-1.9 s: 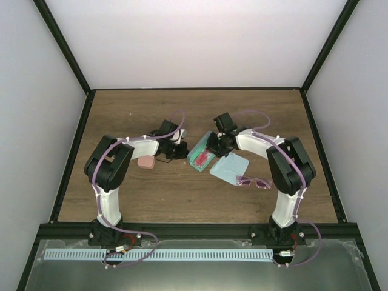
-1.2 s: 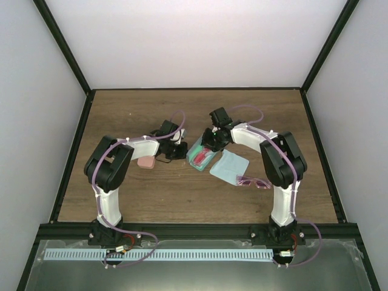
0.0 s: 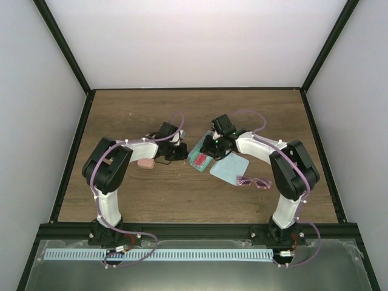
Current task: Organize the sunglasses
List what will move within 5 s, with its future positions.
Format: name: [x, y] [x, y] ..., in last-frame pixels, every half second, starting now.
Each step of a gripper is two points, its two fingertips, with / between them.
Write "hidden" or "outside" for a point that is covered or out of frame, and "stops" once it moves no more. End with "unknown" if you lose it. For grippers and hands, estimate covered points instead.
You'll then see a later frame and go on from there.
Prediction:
robot's right gripper: [200, 151]/[203, 153] [201, 160]/[204, 162] [202, 156]/[205, 157] [198, 150]/[199, 151] [199, 150]/[200, 150] [202, 147]/[203, 147] [204, 149]/[205, 149] [207, 138]/[217, 143] [211, 142]/[227, 148] [210, 147]/[226, 152] [213, 148]/[229, 152]

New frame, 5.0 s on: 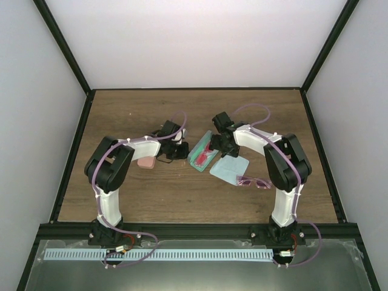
robot's right gripper: [213, 148]/[230, 153] [214, 149]/[231, 154] [206, 145]/[226, 151] [202, 148]/[222, 153] [200, 148]/[220, 155] [202, 150]/[222, 156] [205, 152]/[225, 158] [205, 151]/[225, 157] [203, 146]/[223, 150] [205, 151]/[205, 151] [199, 156]/[199, 156]

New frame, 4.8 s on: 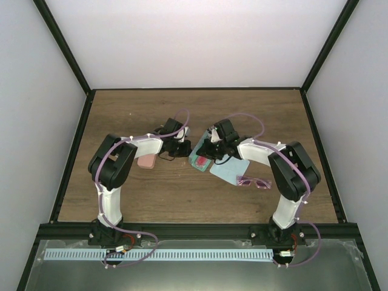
robot's left gripper: [192, 153]/[192, 153] [192, 153]/[192, 153] [192, 153]/[192, 153] [192, 153]/[192, 153] [189, 144]/[189, 144] [193, 144]/[193, 144] [197, 151]/[197, 151] stops
robot's right gripper: [198, 153]/[198, 153] [200, 156]/[200, 156] [206, 144]/[206, 145] [209, 145]/[209, 145] [218, 140]/[218, 140] [220, 160]/[220, 160] [216, 159]/[216, 159] stops

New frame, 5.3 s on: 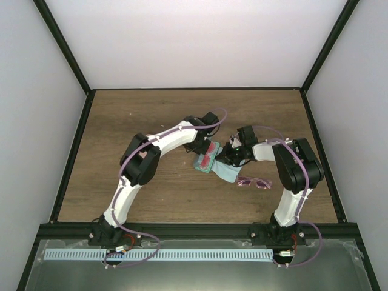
teal-lined gray glasses case: [207, 155] [207, 155] [207, 155] [207, 155] [207, 155] [208, 156] [210, 158] [217, 160] [215, 160] [203, 166] [199, 168]
light blue cleaning cloth: [228, 165] [228, 165] [228, 165] [228, 165] [228, 165] [229, 166] [231, 166] [236, 163] [236, 165] [224, 177] [220, 181]
robot's left gripper: [198, 152]/[198, 152] [198, 152]/[198, 152] [198, 152]/[198, 152] [198, 153]/[198, 153] [198, 153]/[198, 153] [200, 154]/[200, 154] [202, 158]/[202, 158] [203, 167]/[203, 167] [189, 151]/[189, 151] [197, 150]/[197, 150] [212, 152]/[212, 152]
robot's right gripper: [214, 159]/[214, 159] [214, 159]/[214, 159] [214, 159]/[214, 159] [214, 159]/[214, 159] [215, 159]/[215, 159] [215, 159]/[215, 159] [218, 158]/[219, 158] [219, 147]/[225, 148] [223, 155]/[228, 156] [209, 167]/[211, 167] [210, 164]/[217, 164]

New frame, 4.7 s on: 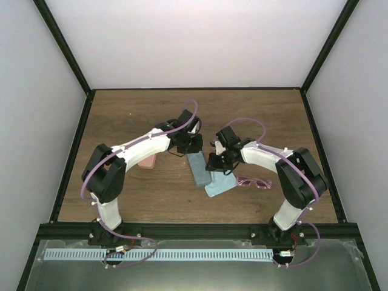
teal-lined gray glasses case: [199, 168] [199, 168] [194, 169] [186, 168] [183, 166] stops
light blue cleaning cloth: [220, 181] [220, 181] [218, 179] [220, 172] [224, 166] stops
pink glasses case: [149, 152] [149, 152] [149, 152] [149, 152] [149, 152] [149, 152] [149, 152] [149, 152] [149, 152] [150, 152] [151, 135]
robot's left gripper: [200, 149]/[200, 149] [221, 156]/[221, 156] [208, 173]/[208, 173] [197, 173]/[197, 173] [211, 142]/[211, 142] [155, 135]/[176, 133] [141, 145]/[161, 146] [142, 153]/[158, 154] [142, 151]/[160, 151] [143, 151]/[158, 151] [146, 139]/[159, 135]
robot's right gripper: [206, 169]/[210, 169] [217, 169]/[220, 169] [219, 179]/[219, 179] [218, 174]/[218, 174] [221, 153]/[226, 154] [203, 144]/[216, 145] [199, 145]/[212, 146] [198, 148]/[211, 148] [198, 149]/[211, 149] [198, 150]/[211, 150] [193, 146]/[205, 148]

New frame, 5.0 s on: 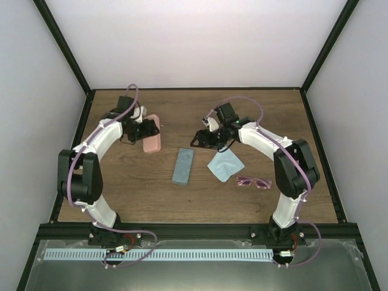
pink glasses case: [152, 133] [170, 124] [174, 125] [176, 126] [176, 127] [176, 127] [179, 123] [179, 124] [180, 124] [180, 123] [186, 117]
robot's left gripper: [146, 136]/[159, 132] [167, 126]/[174, 122] [174, 127]/[176, 124] [176, 128]/[178, 126] [175, 130]/[178, 127] [174, 130]/[177, 126] [172, 123]/[174, 120] [173, 124]/[175, 121] [173, 123]/[175, 121] [167, 120]/[170, 116] [143, 116]/[152, 108]
robot's right gripper: [191, 145]/[203, 146] [191, 121]/[197, 125] [188, 115]/[192, 118] [178, 119]/[185, 121] [178, 120]/[186, 121] [179, 121]/[188, 122] [181, 128]/[193, 130] [182, 127]/[188, 129] [185, 127]/[186, 128] [187, 128]/[188, 128] [193, 123]/[193, 124]

